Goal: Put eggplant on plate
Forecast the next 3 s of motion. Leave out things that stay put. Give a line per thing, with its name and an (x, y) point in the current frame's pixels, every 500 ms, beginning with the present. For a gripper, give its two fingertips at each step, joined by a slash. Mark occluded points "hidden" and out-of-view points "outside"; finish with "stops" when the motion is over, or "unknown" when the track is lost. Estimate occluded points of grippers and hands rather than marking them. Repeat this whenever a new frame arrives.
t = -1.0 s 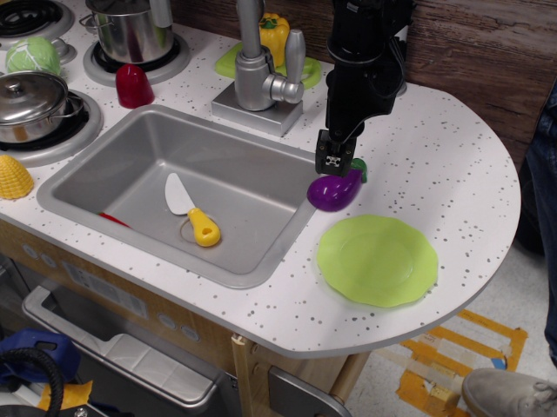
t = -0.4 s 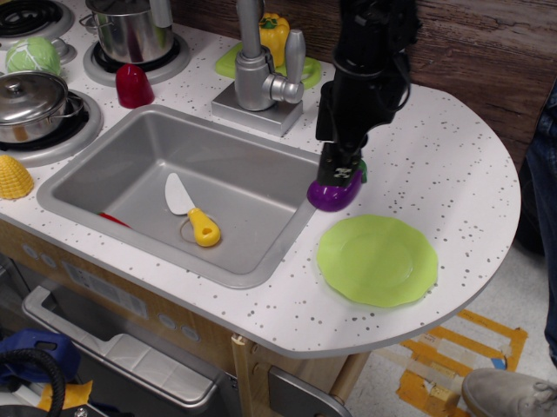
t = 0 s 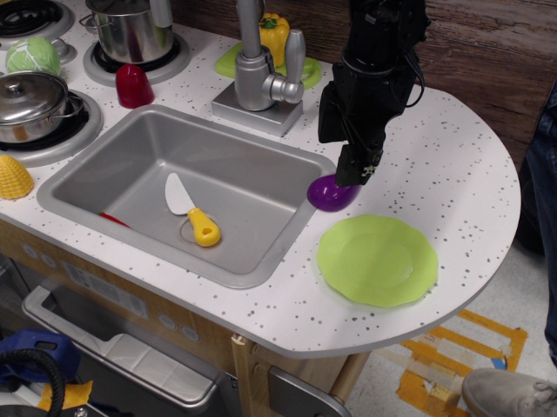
black robot gripper: (345, 185)/(328, 142) (355, 186)/(329, 146) (356, 195)/(326, 156) (351, 206)/(321, 169) (347, 212)/(319, 177) (349, 209)/(323, 179) (365, 212)/(333, 181)

